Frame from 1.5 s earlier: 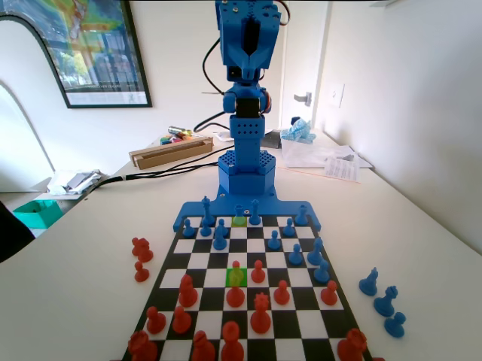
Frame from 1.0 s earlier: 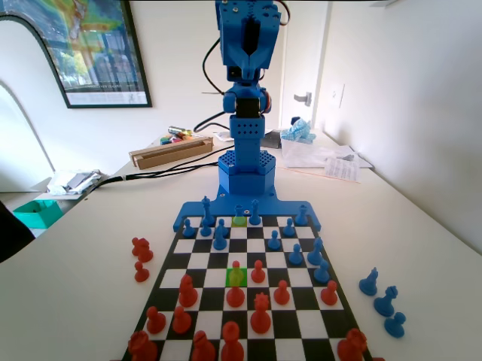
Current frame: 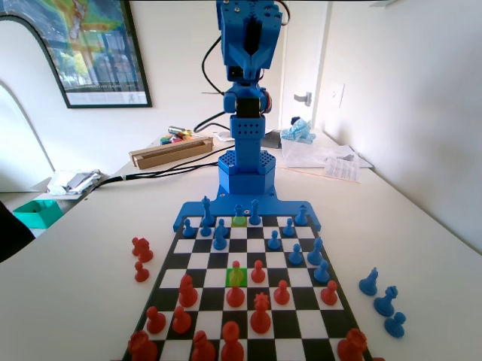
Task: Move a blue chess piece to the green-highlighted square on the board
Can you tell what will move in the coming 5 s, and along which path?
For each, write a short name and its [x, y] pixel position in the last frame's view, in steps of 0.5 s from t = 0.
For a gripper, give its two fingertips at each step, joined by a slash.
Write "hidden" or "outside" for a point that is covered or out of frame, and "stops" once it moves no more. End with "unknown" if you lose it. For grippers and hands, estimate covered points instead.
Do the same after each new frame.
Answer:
gripper: [251, 103]/[251, 103] [253, 87]/[253, 87] [236, 139]/[236, 139] [240, 214]/[240, 214] [247, 244]/[243, 250] [243, 260]/[237, 271] [240, 270]/[234, 280] [242, 279]/[238, 289] [242, 286]/[238, 294] [245, 283]/[242, 290] [243, 280]/[243, 282]

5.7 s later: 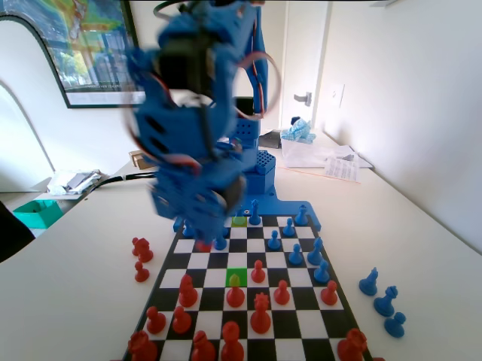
red pawn: [203, 239] [117, 221] [111, 246] [122, 256] [127, 261] stops
gripper: [213, 258]/[213, 259] [128, 240]/[126, 241] [122, 261]/[120, 262] [131, 272]/[130, 273] [135, 276]/[132, 277] [138, 276]/[126, 284] [145, 241]/[137, 247] [200, 224]/[196, 228] [242, 217]/[240, 221] [244, 218]/[243, 222] [242, 212]/[244, 215]

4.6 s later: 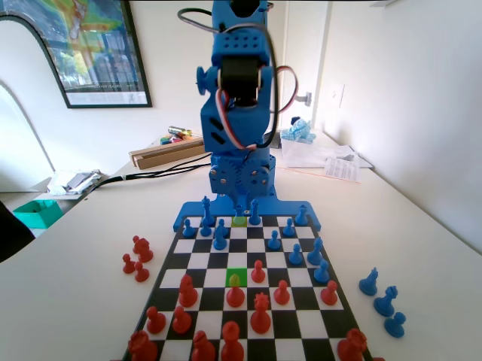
blue chess queen: [239, 216] [239, 216] [239, 216] [239, 216] [239, 216] [239, 216] [239, 216] [239, 216] [239, 216] [239, 216] [237, 206]
gripper: [244, 219]/[243, 223] [239, 208]/[241, 211] [233, 200]/[237, 202] [239, 210]/[247, 213] [237, 217]/[246, 220] [237, 222]/[246, 224] [234, 224]/[243, 226] [235, 224]/[242, 226] [235, 225]/[240, 226] [236, 226]/[239, 227] [236, 215]/[239, 216]

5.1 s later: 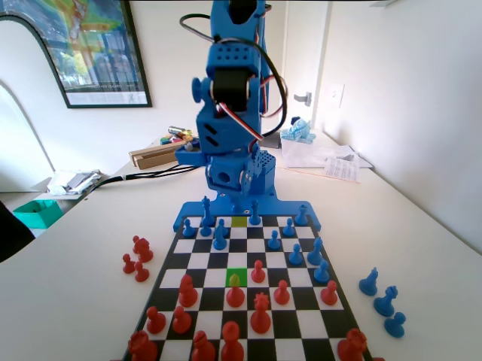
blue chess queen: [236, 204] [225, 198] [223, 232] [229, 252] [233, 263] [234, 270] stops
gripper: [234, 212]/[237, 213] [223, 209]/[226, 210] [224, 243]/[226, 246] [231, 264]/[232, 267] [234, 277]/[235, 281] [236, 286]/[236, 289] [237, 289]/[238, 294] [239, 285]/[241, 293] [238, 276]/[241, 287] [229, 225]/[229, 225] [237, 118]/[237, 118]

